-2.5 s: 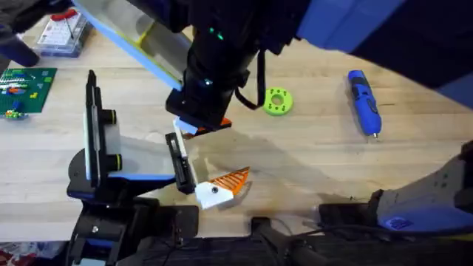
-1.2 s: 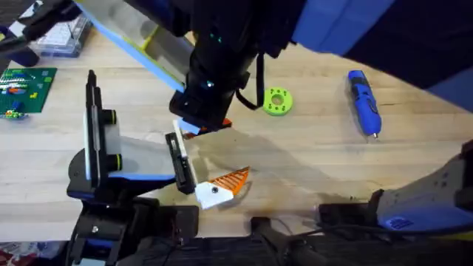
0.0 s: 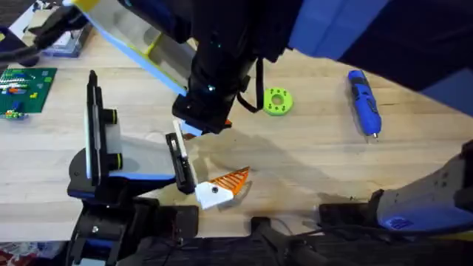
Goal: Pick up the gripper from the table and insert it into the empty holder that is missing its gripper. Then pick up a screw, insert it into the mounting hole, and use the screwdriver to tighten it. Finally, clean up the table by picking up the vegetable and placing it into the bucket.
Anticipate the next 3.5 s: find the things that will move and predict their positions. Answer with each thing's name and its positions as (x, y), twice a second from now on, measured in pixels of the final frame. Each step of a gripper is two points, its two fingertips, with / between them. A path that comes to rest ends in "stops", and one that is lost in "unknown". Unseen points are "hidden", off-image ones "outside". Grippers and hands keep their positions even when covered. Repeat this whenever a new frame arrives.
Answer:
robot's right gripper: (199, 124)/(199, 124) (194, 135)/(204, 114) (188, 142)/(208, 101) (197, 126)/(220, 83) (218, 120)/(241, 79) (235, 130)/(259, 88) (242, 137)/(266, 97) (246, 132)/(270, 93)

